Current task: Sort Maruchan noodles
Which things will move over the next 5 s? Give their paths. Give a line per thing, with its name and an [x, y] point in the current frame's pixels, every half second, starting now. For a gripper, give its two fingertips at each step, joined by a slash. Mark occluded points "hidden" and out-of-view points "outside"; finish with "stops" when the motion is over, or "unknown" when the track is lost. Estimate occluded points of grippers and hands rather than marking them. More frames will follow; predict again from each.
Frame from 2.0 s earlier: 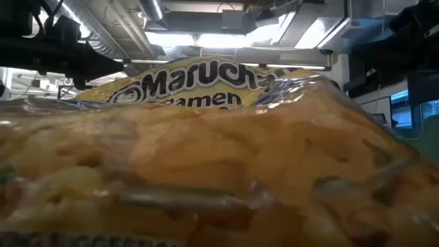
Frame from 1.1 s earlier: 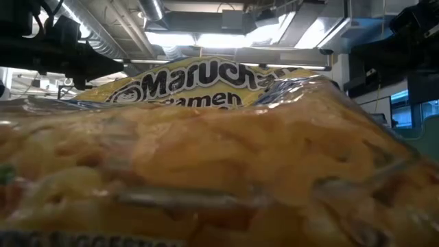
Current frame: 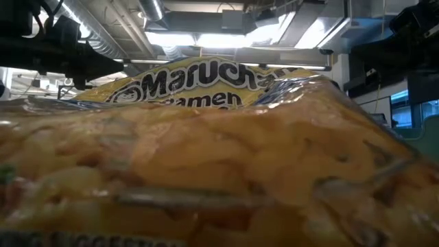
robot's left gripper: [123, 68]/[123, 67] [123, 68]/[123, 67] [123, 68]/[123, 67] [123, 49]/[123, 48] [118, 13]/[118, 12] [129, 29]/[129, 28] [130, 32]/[129, 31] [127, 26]/[126, 25] stops
robot's right gripper: [354, 51]/[353, 51] [353, 51]/[353, 51] [350, 53]/[350, 53] [341, 57]/[341, 57] [339, 54]/[339, 54] [325, 36]/[325, 36] [292, 18]/[292, 18] [252, 30]/[252, 31] [267, 76]/[267, 76] [271, 88]/[271, 88] [231, 94]/[232, 110]

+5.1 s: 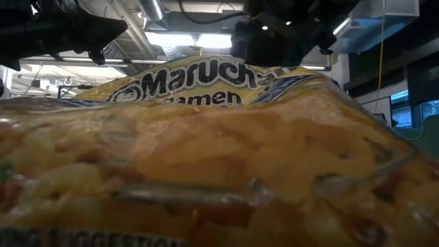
orange chicken ramen packet: hidden hidden hidden hidden hidden hidden [294, 67] [331, 74] [371, 86] [394, 100] [396, 113]
robot's right gripper: [225, 96]/[227, 114] [204, 125]/[209, 139] [208, 148]/[213, 157] [208, 153]/[208, 154] [209, 130]/[209, 130] [231, 88]/[231, 88] [270, 56]/[270, 56] [329, 57]/[329, 57] [376, 74]/[376, 74] [393, 89]/[393, 89] [390, 100]/[390, 100]

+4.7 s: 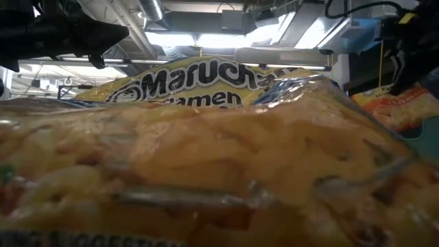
orange chicken ramen packet: [396, 108] [396, 117] [394, 123] [392, 128] [391, 140] stops
robot's left gripper: [129, 32]/[128, 31] [130, 35]/[129, 34] [130, 35]/[129, 34] [130, 35]/[129, 34] [130, 36]/[129, 35] [130, 36]/[129, 35] [128, 33]/[127, 32] [132, 26]/[131, 25] [172, 46]/[173, 46] [160, 72]/[164, 72] [153, 82]/[161, 82]
robot's right gripper: [393, 95]/[393, 95] [390, 103]/[390, 103] [385, 110]/[385, 110] [385, 115]/[385, 115] [389, 124]/[385, 120] [382, 111]/[376, 106] [303, 79]/[302, 82] [239, 76]/[237, 80] [236, 78]/[227, 79] [249, 93]/[238, 94] [252, 93]/[241, 93]

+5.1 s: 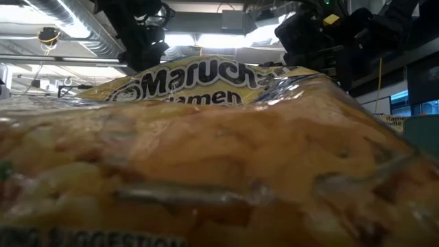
robot's left gripper: [154, 81]/[162, 81] [166, 79]/[173, 76] [132, 109]/[142, 106] [115, 128]/[127, 127] [113, 142]/[122, 141] [117, 142]/[119, 142] [123, 138]/[123, 138] [141, 110]/[141, 110] [172, 84]/[172, 84] [198, 60]/[198, 60] [204, 53]/[204, 53]
robot's right gripper: [252, 94]/[241, 94] [250, 95]/[240, 95] [250, 95]/[240, 95] [250, 96]/[240, 96] [251, 98]/[241, 98] [251, 98]/[241, 98] [249, 98]/[240, 98] [240, 94]/[236, 97] [227, 80]/[233, 94] [223, 65]/[229, 88] [203, 75]/[213, 94]

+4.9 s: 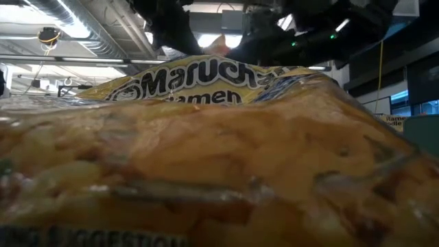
orange chicken ramen packet: [214, 63] [214, 61] [217, 60] [228, 49] [239, 33] [233, 23] [225, 18] [222, 21] [220, 29] [216, 30] [216, 30]
robot's left gripper: [202, 56]/[202, 56] [204, 53]/[204, 52] [203, 43]/[206, 38] [177, 35]/[179, 28] [184, 55]/[187, 49] [213, 32]/[212, 14] [217, 24]/[215, 4] [216, 16]/[214, 3] [216, 16]/[214, 7] [215, 20]/[213, 12] [215, 19]/[213, 12]
robot's right gripper: [211, 70]/[220, 91] [198, 74]/[203, 84] [201, 83]/[205, 88] [215, 66]/[217, 71] [233, 45]/[234, 50] [219, 19]/[220, 27] [213, 12]/[213, 22] [209, 8]/[209, 20] [240, 1]/[237, 24] outside/[238, 22] [213, 12]/[218, 48]

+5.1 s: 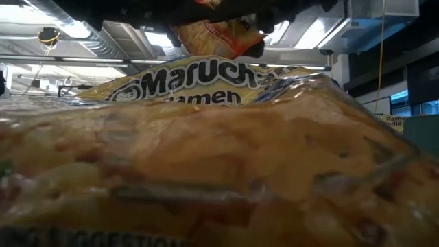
orange chicken ramen packet: [216, 30] [216, 31] [224, 30] [304, 40] [384, 51] [411, 101] [414, 128] [410, 136] stops
robot's left gripper: [215, 21]/[213, 14] [215, 23]/[213, 15] [211, 22]/[207, 9] [193, 20]/[186, 6] [194, 21]/[187, 7] [194, 22]/[187, 8] [195, 25]/[190, 13] stops
robot's right gripper: [208, 21]/[214, 53] [210, 36]/[212, 48] [218, 36]/[219, 43] [301, 36]/[300, 43] [390, 58]/[387, 61] [438, 105]/[432, 107] outside/[436, 137] [419, 140]/[413, 138] [408, 141]/[398, 135] [410, 137]/[400, 128] [395, 124]/[388, 117]

